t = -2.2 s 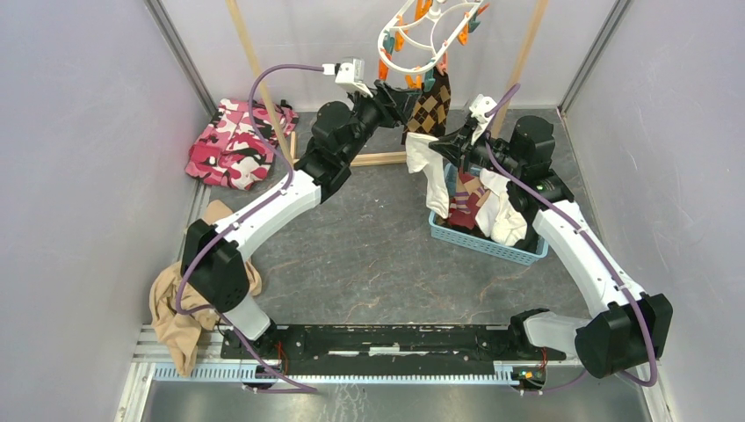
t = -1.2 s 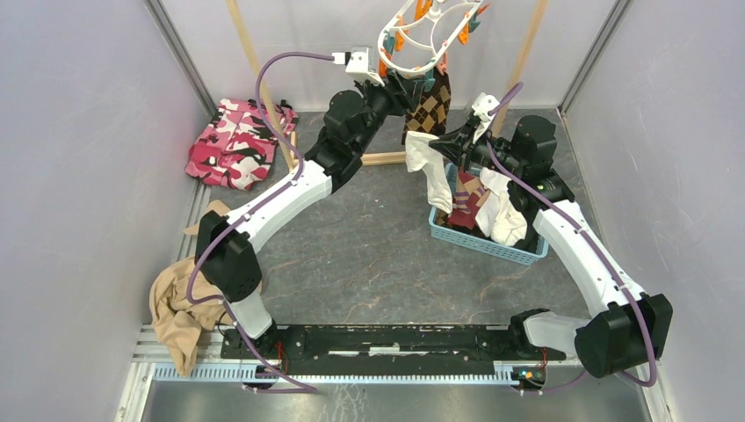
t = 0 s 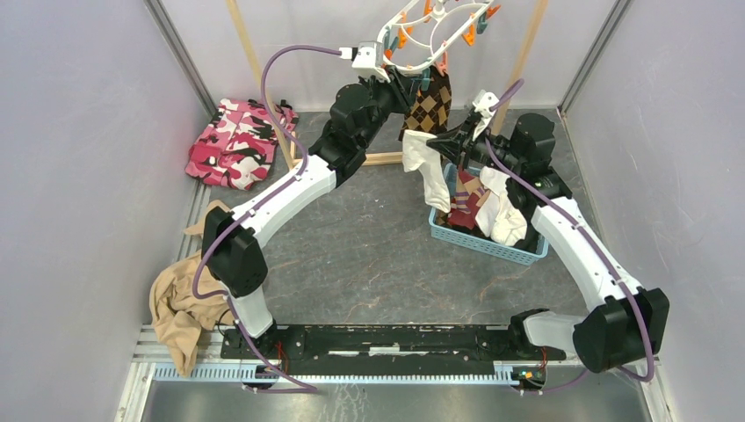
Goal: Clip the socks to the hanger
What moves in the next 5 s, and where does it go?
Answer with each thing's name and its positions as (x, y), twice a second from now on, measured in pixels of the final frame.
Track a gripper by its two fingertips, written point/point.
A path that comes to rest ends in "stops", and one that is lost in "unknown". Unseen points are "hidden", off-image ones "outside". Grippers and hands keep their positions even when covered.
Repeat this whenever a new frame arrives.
white sock: (427, 167) (410, 146) (400, 138) stops
white round clip hanger: (438, 26) (434, 28) (431, 27) (428, 27) (425, 27) (424, 27) (422, 28) (420, 28) stops
brown argyle socks: (428, 108) (421, 109) (420, 113) (420, 117) stops
robot's left gripper: (413, 75)/(420, 75) (403, 67)/(409, 67) (401, 69)/(408, 68) (400, 70)/(406, 70) (399, 69)/(404, 69) (400, 70)/(406, 70) (401, 71)/(406, 71) stops
robot's right gripper: (428, 140)/(428, 140) (412, 123)/(412, 123) (406, 109)/(406, 109) (403, 104)/(403, 104) stops

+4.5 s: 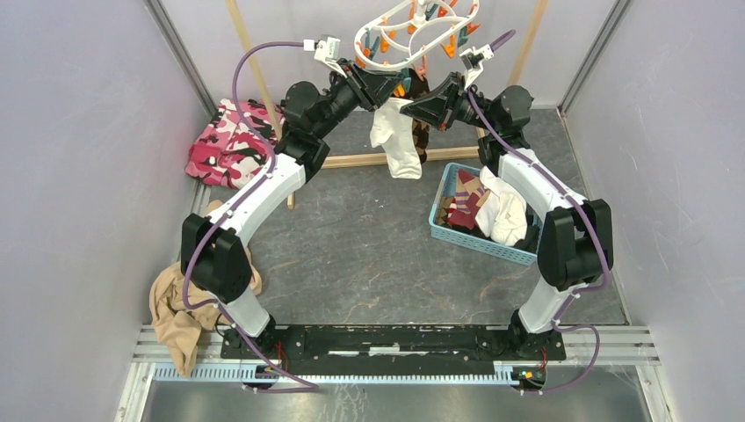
white sock: (397, 138) (396, 135) (399, 138) (403, 138) (404, 135) (403, 135) (406, 132) (407, 133) (407, 134) (411, 132) (414, 125)
robot's left gripper: (399, 74)/(403, 75) (401, 75)/(405, 77) (402, 76)/(406, 77) (404, 78)/(408, 79) (404, 81)/(407, 83) (402, 81)/(406, 84) (402, 82)/(405, 84) (397, 79)/(410, 87) (381, 83)/(400, 89) (355, 99)/(376, 107) (339, 131)/(363, 140)
robot's right gripper: (402, 108)/(402, 108) (401, 105)/(401, 105) (405, 103)/(405, 103) (405, 102)/(405, 102) (407, 102)/(407, 102) (407, 102)/(407, 102) (408, 99)/(408, 99) (408, 99)/(408, 99) (408, 105)/(410, 98) (419, 125)/(429, 112) (453, 160)/(473, 149)

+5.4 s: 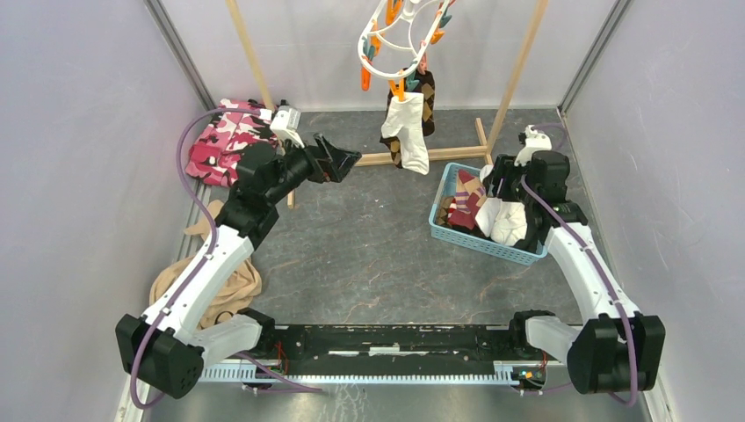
white sock: (406, 131) (402, 130) (398, 129) (395, 128) (390, 126) (387, 124) (383, 121) (380, 119) (377, 117) (373, 115) (372, 111)
white sock: (508, 219) (508, 219) (508, 219) (509, 221) (509, 222) (511, 222) (512, 222) (472, 192) (430, 162) (386, 186) (350, 184)
robot's left gripper: (334, 151)/(358, 153) (325, 181)/(349, 185) (322, 187)/(345, 196) (325, 191)/(346, 199) (326, 190)/(345, 197) (328, 187)/(347, 195) (330, 185)/(348, 193) (334, 178)/(350, 191) (339, 184)/(354, 212) (340, 189)/(355, 217) (351, 187)/(360, 197)
robot's right gripper: (485, 180)/(505, 181) (491, 184)/(506, 186) (487, 184)/(505, 185) (498, 209)/(511, 210) (500, 198)/(515, 199) (507, 210)/(518, 211) (515, 202)/(515, 202) (508, 163)/(508, 163) (444, 146)/(444, 146) (380, 171)/(380, 171) (353, 167)/(353, 167)

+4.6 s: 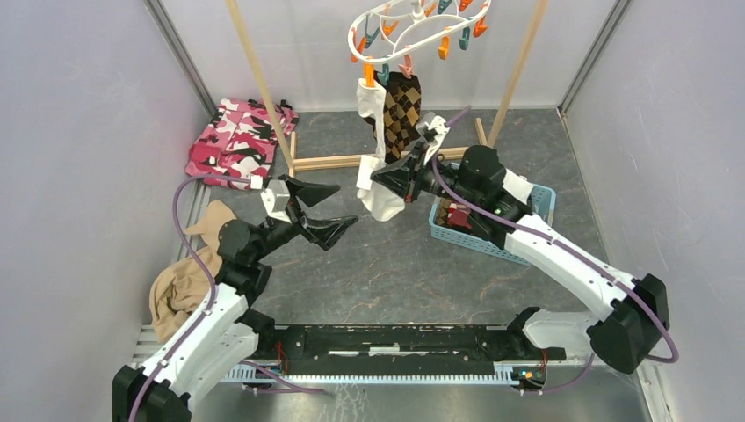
white sock: (377, 191) (347, 186) (352, 208) (347, 212) (339, 209) (354, 198) (379, 184) (376, 200) (372, 214) (364, 224) (348, 229)
robot's left gripper: (340, 186)/(356, 214) (355, 186)/(357, 189) (362, 205)/(362, 205) (346, 212)/(346, 212) (343, 209)/(343, 209) (344, 207)/(344, 207) (330, 196)/(347, 225) (341, 187)/(354, 210) (355, 189)/(359, 199) (362, 200)/(362, 200) (341, 210)/(341, 210)
robot's right gripper: (371, 174)/(371, 174) (352, 167)/(352, 167) (363, 165)/(372, 152) (369, 184)/(386, 169) (345, 195)/(361, 184) (345, 180)/(345, 180) (385, 154)/(385, 154) (378, 177)/(378, 177) (372, 190)/(372, 190) (370, 194)/(370, 194) (372, 174)/(385, 151)

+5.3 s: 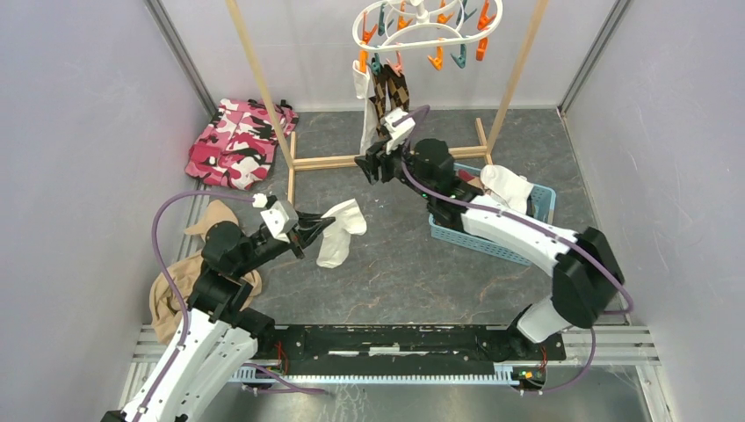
white sock: (364, 104) (364, 104) (364, 105) (363, 106) (368, 108) (404, 109) (439, 110) (465, 97) (478, 80) (466, 100) (448, 116)
white sock: (340, 231) (335, 232) (335, 235) (335, 236) (335, 236) (338, 235) (342, 233) (347, 232) (350, 230) (353, 227) (354, 223)
white round clip hanger: (427, 22) (427, 22) (427, 22) (427, 22) (425, 22) (414, 23) (406, 23) (408, 24) (405, 25) stops
brown argyle socks: (390, 110) (390, 110) (390, 110) (390, 110) (393, 111) (401, 120) (414, 124) (435, 111) (429, 109) stops
robot's left gripper: (334, 215)/(334, 215) (330, 220)/(330, 220) (330, 220)/(330, 220) (330, 221)/(330, 221) (329, 221)/(329, 221) (332, 220)/(332, 220) (338, 218)/(338, 218) (339, 217)/(339, 217) (341, 215)/(341, 215) (346, 211)/(346, 211) (348, 209)/(348, 209)
robot's right gripper: (356, 158)/(373, 144) (363, 123)/(374, 121) (369, 123)/(369, 123) (357, 115)/(378, 111) (366, 110)/(366, 110) (405, 120)/(405, 120) (460, 110)/(460, 110) (479, 93)/(479, 93) (489, 64)/(489, 64) (480, 68)/(484, 69) (474, 100)/(499, 101)

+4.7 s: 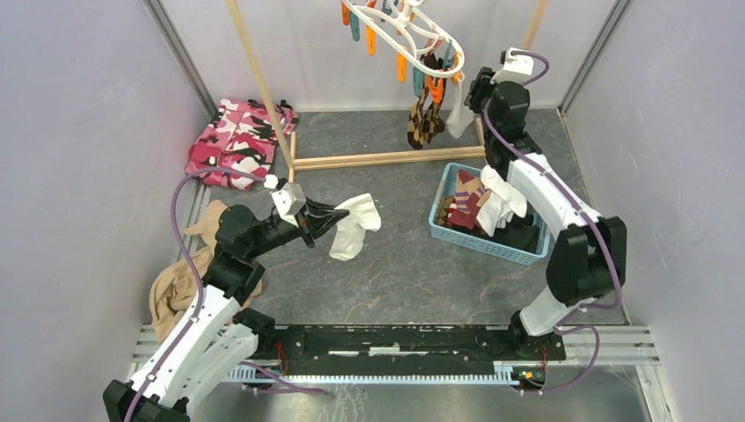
white sock: (460, 110) (443, 120) (445, 118) (448, 118) (443, 121) (434, 122) (436, 121) (448, 115) (445, 117) stops
white sock: (355, 225) (354, 223) (353, 224) (356, 220) (368, 190) (378, 164) (383, 156) (389, 155) (395, 150) (398, 145) (397, 141)
brown argyle socks: (427, 105) (426, 109) (429, 106) (422, 115) (423, 117) (417, 117) (422, 116) (427, 107) stops
robot's left gripper: (348, 209)/(348, 209) (345, 209)/(345, 209) (344, 210)/(344, 210) (348, 206)/(348, 206) (366, 171)/(366, 171) (376, 147)/(376, 147) (379, 140)/(379, 140) (386, 139)/(386, 139) (392, 127)/(392, 127) (394, 121)/(394, 121) (394, 118)/(394, 118)
robot's right gripper: (475, 81)/(491, 84) (440, 122)/(465, 111) (425, 117)/(437, 115) (428, 103)/(446, 101) (421, 120)/(445, 108) (413, 125)/(433, 110) (421, 121)/(441, 106) (427, 133)/(444, 108) (403, 139)/(412, 117) (401, 124)/(405, 112) (402, 121)/(402, 121)

